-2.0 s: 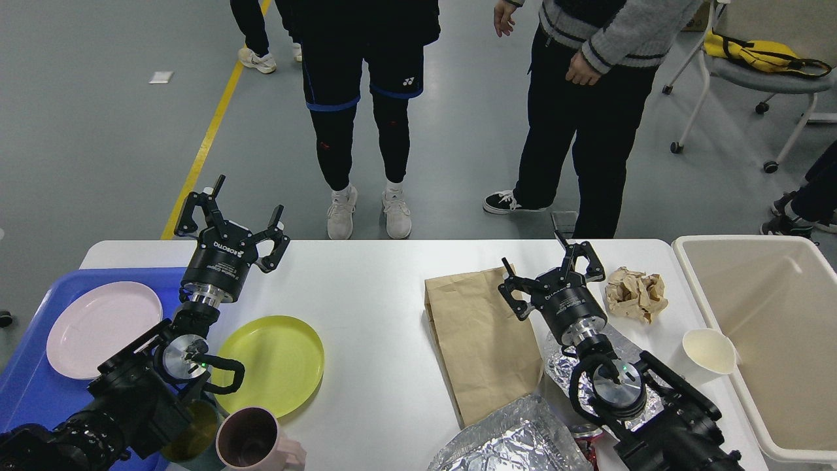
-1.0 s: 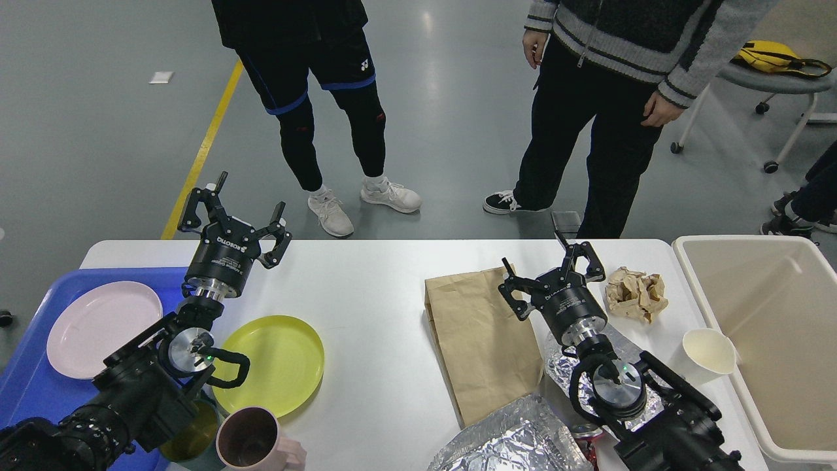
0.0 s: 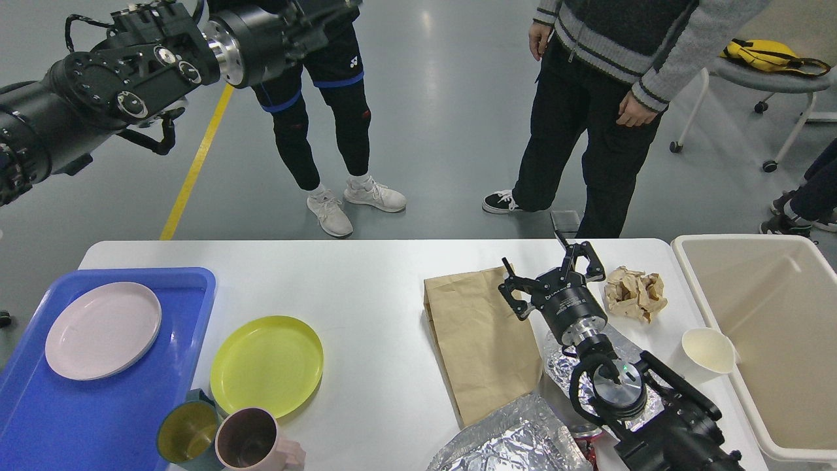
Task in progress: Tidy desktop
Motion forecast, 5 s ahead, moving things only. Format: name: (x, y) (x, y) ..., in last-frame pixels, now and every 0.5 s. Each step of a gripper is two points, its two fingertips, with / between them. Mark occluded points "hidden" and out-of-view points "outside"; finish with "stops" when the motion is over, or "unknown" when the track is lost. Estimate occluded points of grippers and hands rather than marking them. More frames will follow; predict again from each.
robot's left gripper: outside/(317, 19) (354, 208)/(300, 218) (404, 226)/(345, 220) (416, 242)/(358, 235) (424, 269)/(367, 265) (426, 270)/(369, 267) (435, 298)/(379, 299) (409, 323)/(352, 322) (251, 371)/(183, 361) (158, 416)/(87, 409) (162, 442)/(95, 437)

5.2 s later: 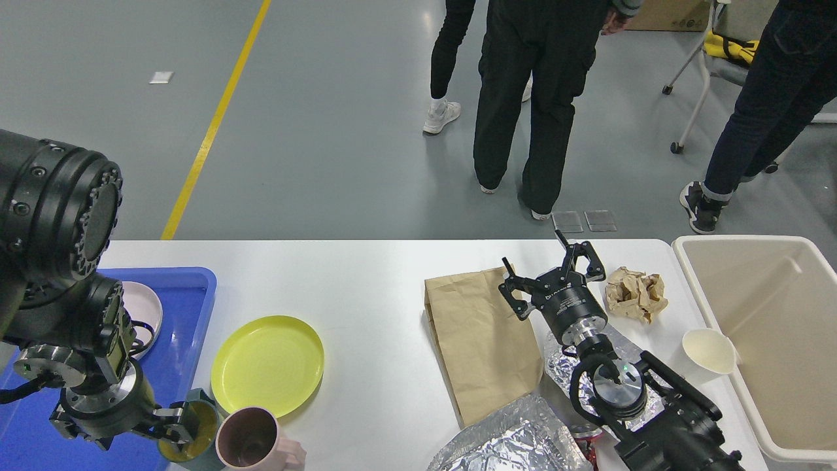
teal HOME mug: (192, 432) (192, 432) (192, 432) (191, 434) (190, 438) (181, 439) (165, 429) (167, 407) (180, 393) (176, 394) (174, 400)
blue tray: (99, 377) (99, 377) (99, 377) (99, 377) (99, 377) (93, 376) (83, 375) stops
robot's left gripper: (170, 445)/(104, 442) (174, 439)/(111, 434) (180, 438)/(119, 432) (181, 439)/(126, 434) (187, 439)/(155, 437) (157, 439)/(157, 439) (138, 437)/(138, 437) (126, 378)/(126, 378) (116, 327)/(116, 327) (118, 205)/(49, 219) (98, 157)/(15, 171)

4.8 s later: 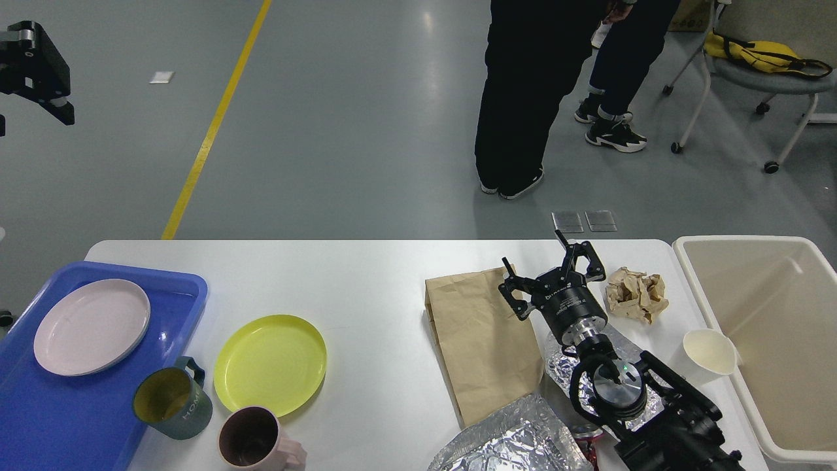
robot's left gripper: (77, 107)/outside (126, 302)/(64, 321) (152, 357)/(96, 370) (155, 398)/(99, 411) (164, 407)/(111, 422) (169, 410)/(127, 423) (165, 418)/(145, 425) (166, 415)/(135, 425) (165, 401)/(130, 413) (155, 402)/(121, 413) (155, 406)/(129, 414)

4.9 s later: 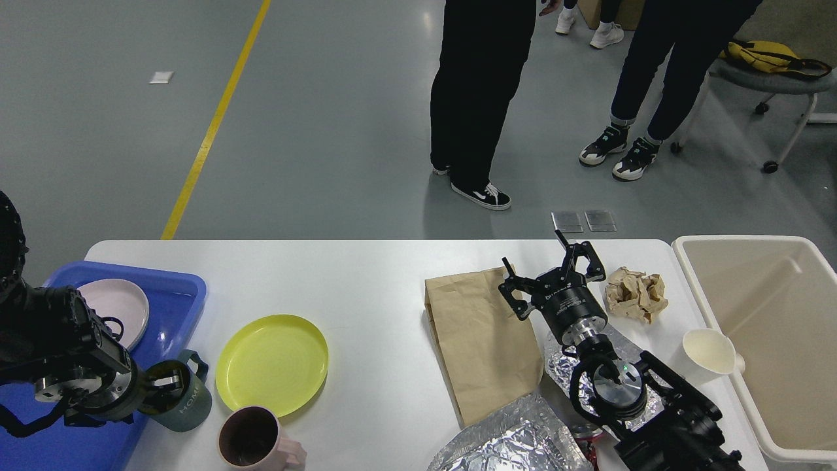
teal HOME mug: (177, 394) (178, 394) (187, 402) (171, 380) (189, 236) (152, 250) (60, 379) (34, 393) (9, 406) (0, 417) (0, 421)
yellow-green plate: (272, 365) (272, 365) (302, 369) stops
robot's left gripper: (154, 406)/(125, 415) (149, 413)/(142, 415) (152, 416)/(152, 416) (135, 407)/(135, 407) (159, 205)/(159, 205) (112, 260)/(112, 260) (10, 393)/(10, 393) outside outside outside outside

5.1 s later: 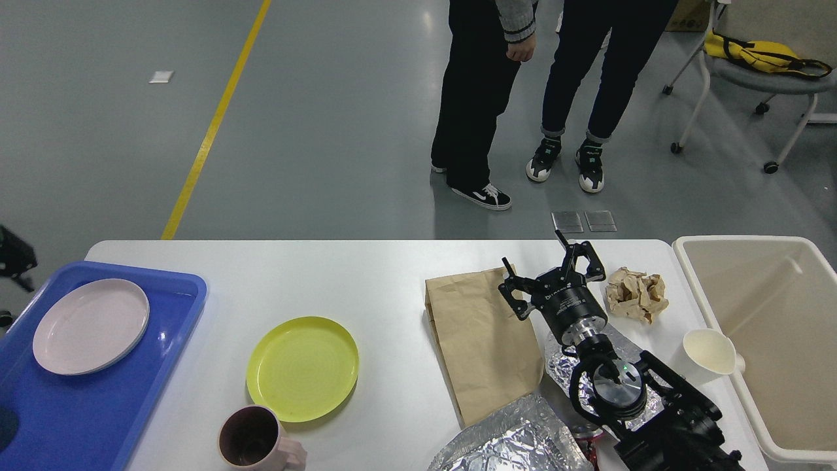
pink HOME mug: (255, 442) (255, 442) (255, 442) (255, 442) (255, 442) (255, 442) (255, 443) (254, 443) (249, 444) (240, 448) (242, 409)
robot's left gripper: (6, 302)/outside (207, 180)/(128, 184) (267, 291)/(201, 292) (270, 390)/(207, 387) (252, 421)/(190, 416) (232, 438)/(170, 433) (230, 446)/(168, 443) (221, 447)/(161, 446) (215, 442)/(177, 443) (203, 450)/(201, 450) (204, 443)/(204, 443)

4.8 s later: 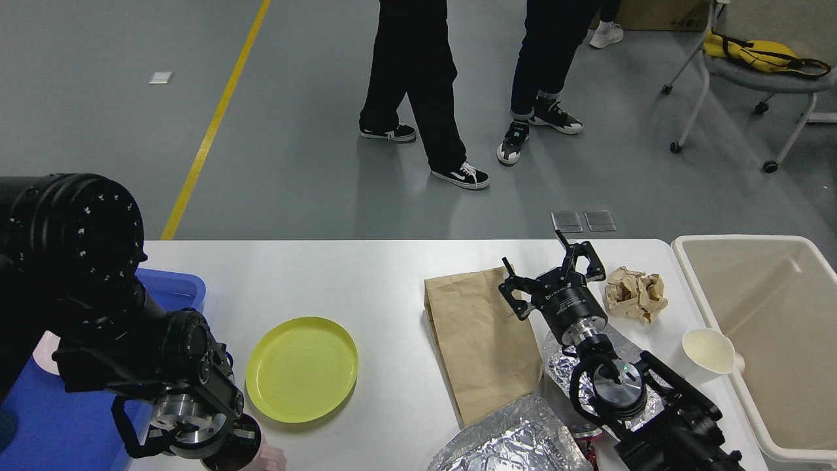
pink HOME mug: (241, 449) (246, 327) (204, 311) (133, 404) (89, 432) (63, 433) (51, 437) (41, 443) stops
robot's left gripper: (202, 451)/(202, 451) (211, 333)/(211, 333) (179, 288)/(179, 288) (90, 424)/(90, 424) (54, 446)/(53, 446) (17, 451)/(13, 451) (16, 435)/outside (31, 434)/outside (34, 358)/outside (171, 257)/(99, 272) (242, 290)/(182, 297)

